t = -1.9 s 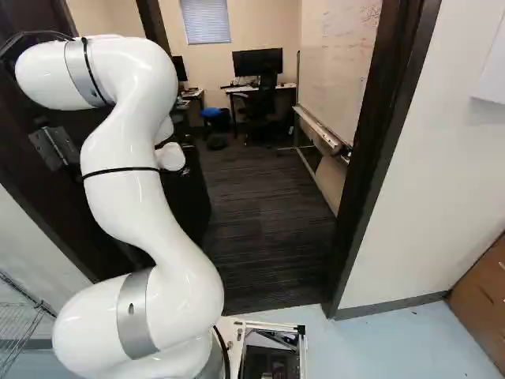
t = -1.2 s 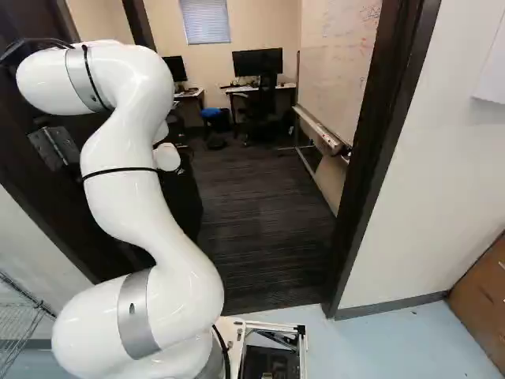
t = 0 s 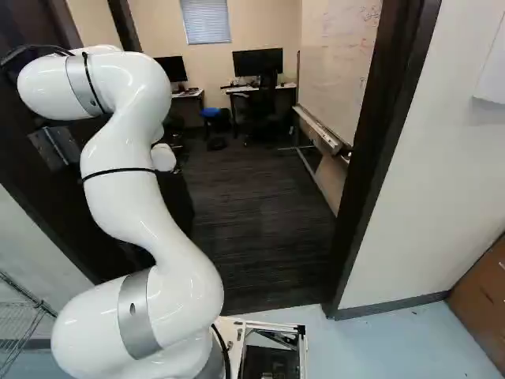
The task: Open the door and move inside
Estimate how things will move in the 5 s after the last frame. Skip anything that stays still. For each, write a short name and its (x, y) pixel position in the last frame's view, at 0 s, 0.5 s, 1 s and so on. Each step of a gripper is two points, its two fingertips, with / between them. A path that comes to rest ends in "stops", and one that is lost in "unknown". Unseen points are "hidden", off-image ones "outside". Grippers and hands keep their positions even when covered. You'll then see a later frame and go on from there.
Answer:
black robot gripper: (134, 121)/(175, 136) (140, 120)/(182, 136) (145, 120)/(188, 136) (150, 120)/(194, 136) (153, 119)/(199, 136) (156, 119)/(204, 136) (163, 123)/(215, 141) (171, 128)/(226, 147) (179, 133)/(238, 153) (182, 144)/(245, 165) (184, 151)/(250, 174)

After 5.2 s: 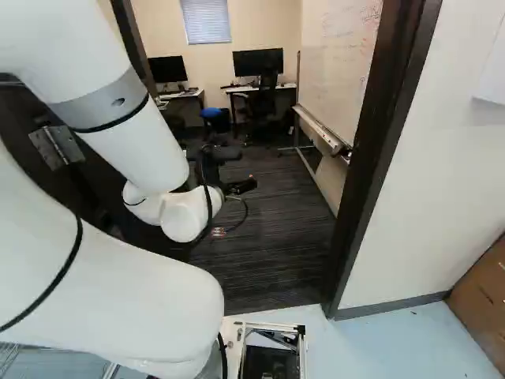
dark wooden door: (113, 138) (113, 138) (111, 140) (105, 145) (99, 152) (92, 164) (90, 182) (85, 198) (77, 209) (69, 220) (60, 230)

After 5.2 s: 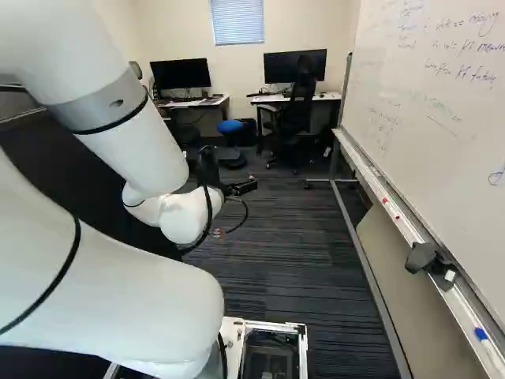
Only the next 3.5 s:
dark wooden door: (57, 234) (47, 247) (39, 261) (33, 291) (33, 330) (36, 351) (38, 360) (38, 362)

